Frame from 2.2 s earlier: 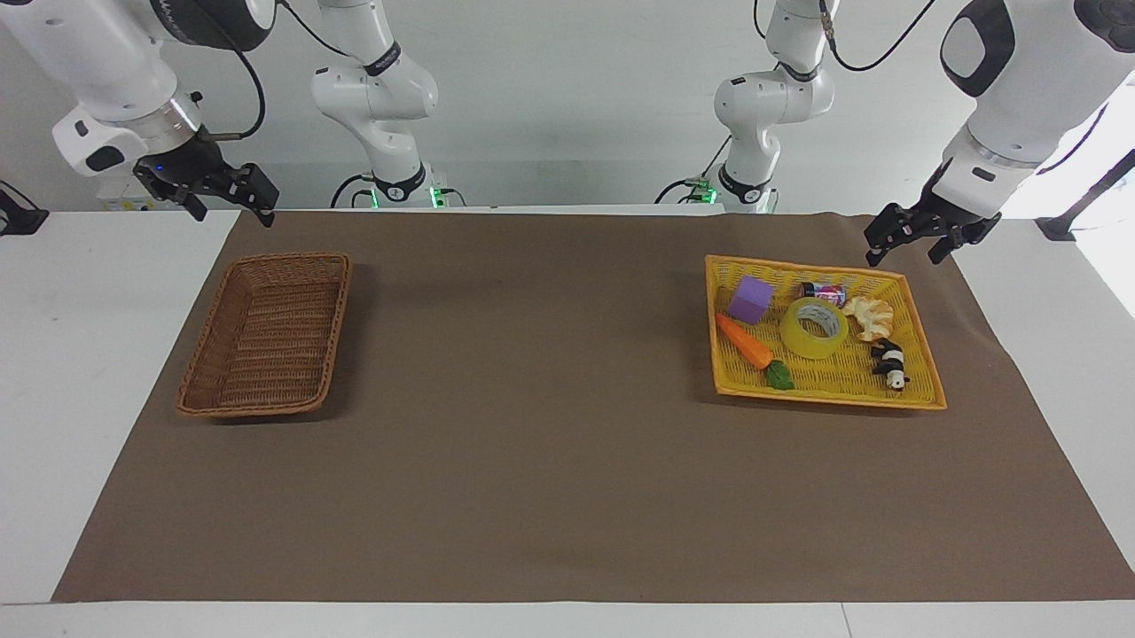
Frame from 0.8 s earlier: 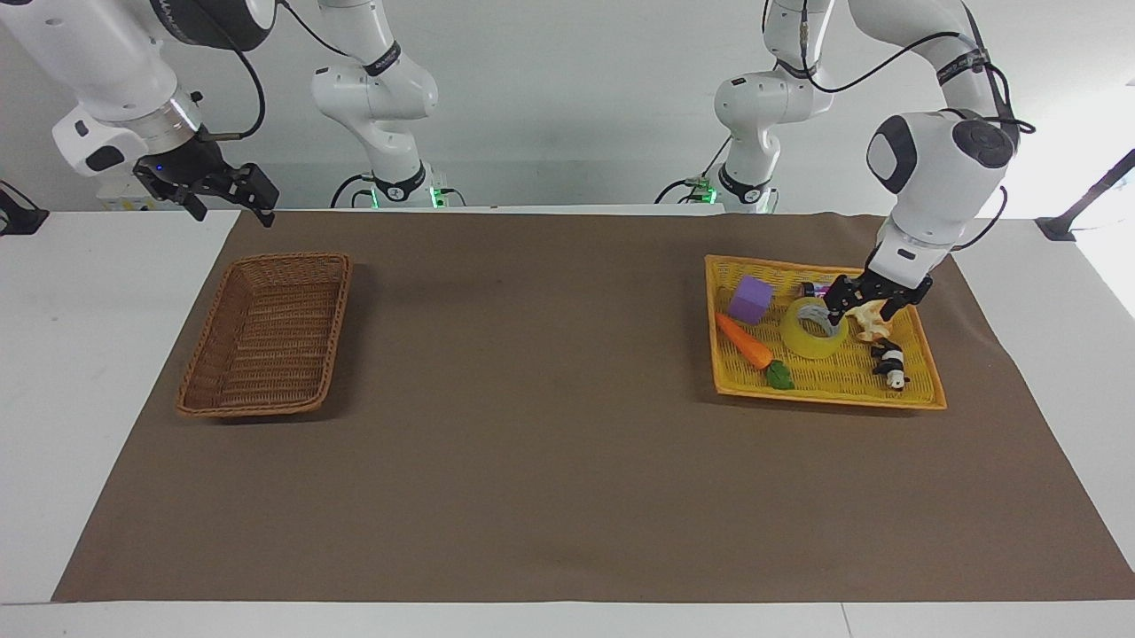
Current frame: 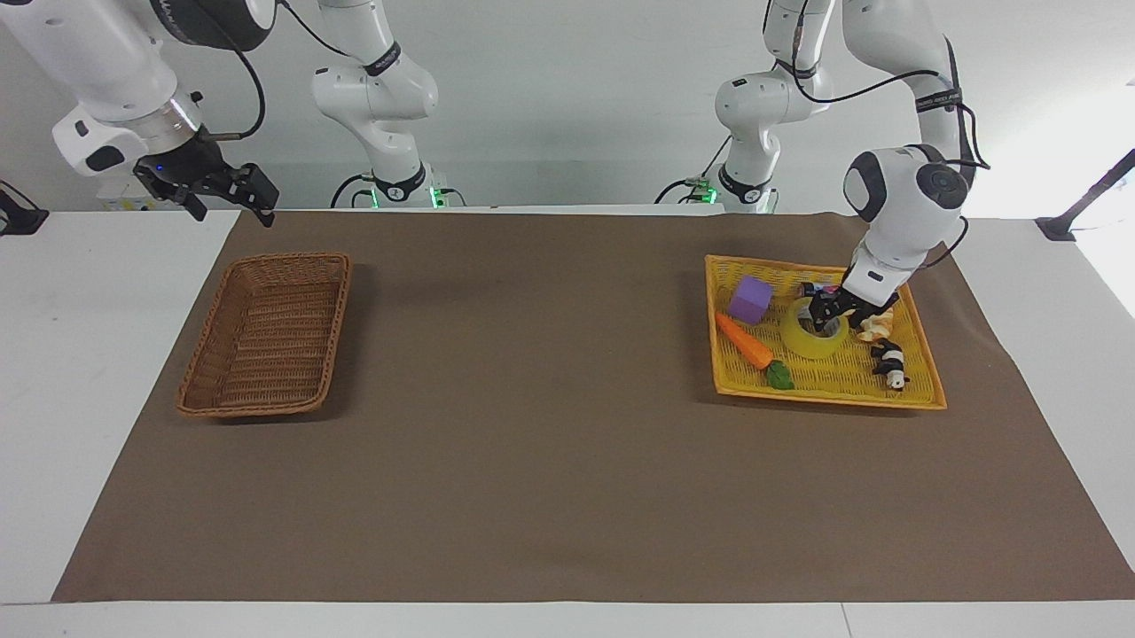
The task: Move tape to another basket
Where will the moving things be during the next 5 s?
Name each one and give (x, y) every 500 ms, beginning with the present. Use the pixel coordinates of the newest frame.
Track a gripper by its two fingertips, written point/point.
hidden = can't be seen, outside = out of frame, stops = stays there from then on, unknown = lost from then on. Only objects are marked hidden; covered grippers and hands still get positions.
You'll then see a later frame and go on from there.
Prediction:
yellow tape roll: (814, 328) (814, 328) (814, 328) (814, 328) (814, 328) (813, 328) (828, 322) (758, 312) (666, 304) (632, 296) (635, 298)
robot's left gripper: (819, 329)/(852, 326) (815, 327)/(846, 325) (814, 327)/(843, 325) (814, 328)/(843, 326) (815, 331)/(844, 329) (821, 333)/(838, 331) (839, 332)/(849, 331) (807, 320)/(819, 319) (670, 317)/(681, 318) (649, 308)/(660, 310) (655, 311)/(666, 313)
robot's right gripper: (205, 215)/(268, 221) (205, 215)/(268, 221) (205, 216)/(268, 221) (205, 215)/(268, 221) (205, 215)/(268, 221) (204, 215)/(267, 221) (207, 215)/(270, 221) (250, 227)/(305, 218) (291, 239)/(322, 213) (380, 259)/(400, 222) (450, 282)/(475, 246)

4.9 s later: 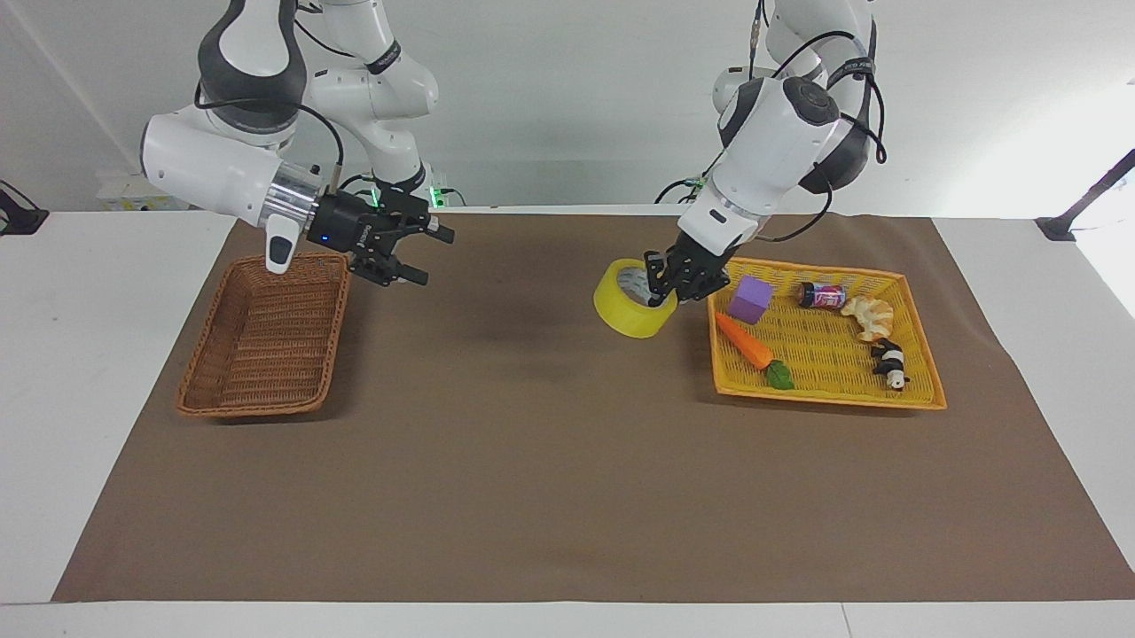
yellow tape roll: (635, 298) (637, 298) (637, 298) (638, 299) (638, 299) (638, 299) (638, 299) (638, 299) (633, 300) (576, 315) (410, 317)
robot's left gripper: (654, 311)/(665, 312) (655, 311)/(666, 313) (655, 311)/(666, 313) (657, 312)/(668, 314) (657, 312)/(668, 314) (657, 312)/(668, 314) (657, 312)/(668, 314) (656, 312)/(667, 313) (651, 306)/(678, 310) (749, 255)/(802, 260) (876, 260)/(934, 262)
robot's right gripper: (437, 280)/(462, 242) (503, 287)/(528, 252) (557, 308)/(585, 276) (584, 305)/(614, 269) (593, 326)/(626, 287) (603, 322)/(636, 283) (609, 318)/(637, 285) (617, 314)/(635, 293) (613, 315)/(631, 294) (556, 331)/(571, 311) (375, 333)/(385, 318)

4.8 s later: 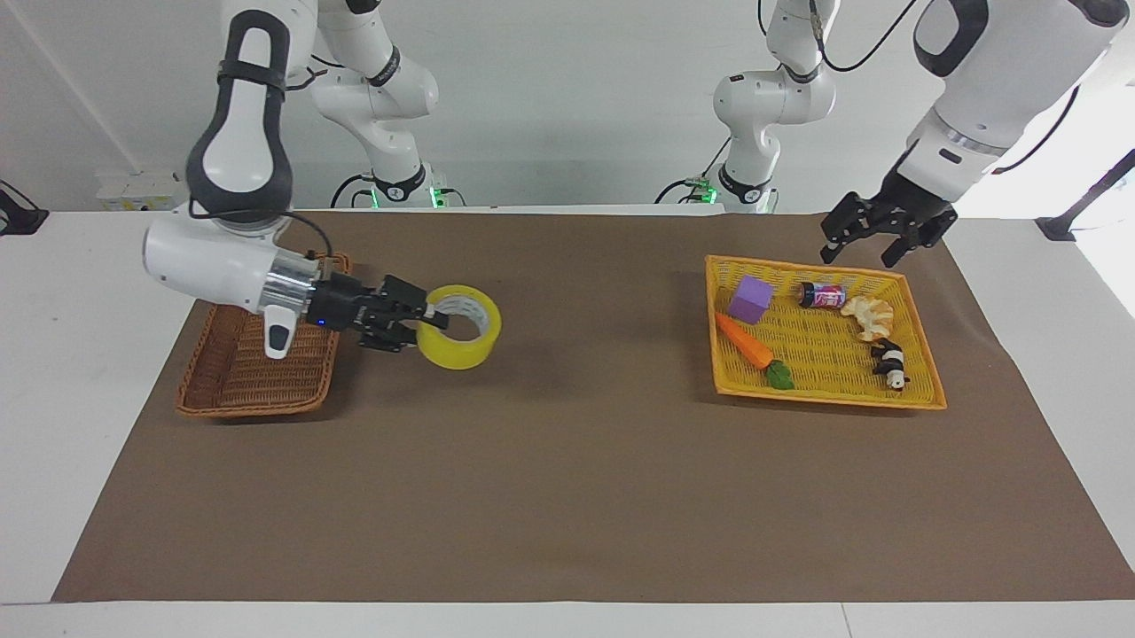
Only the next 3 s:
yellow tape roll: (458, 326) (331, 302) (282, 302) (288, 311) (289, 318) stops
robot's left gripper: (827, 260)/(883, 262) (915, 262)/(973, 260) (912, 260)/(969, 258) (911, 261)/(968, 259) (913, 261)/(970, 259) (903, 262)/(961, 261) (902, 269)/(960, 268)
robot's right gripper: (444, 341)/(455, 324) (285, 312)/(294, 299) (261, 309)/(272, 297) (275, 325)/(287, 313) (263, 330)/(283, 310) (217, 319)/(257, 291) (186, 262)/(243, 251)

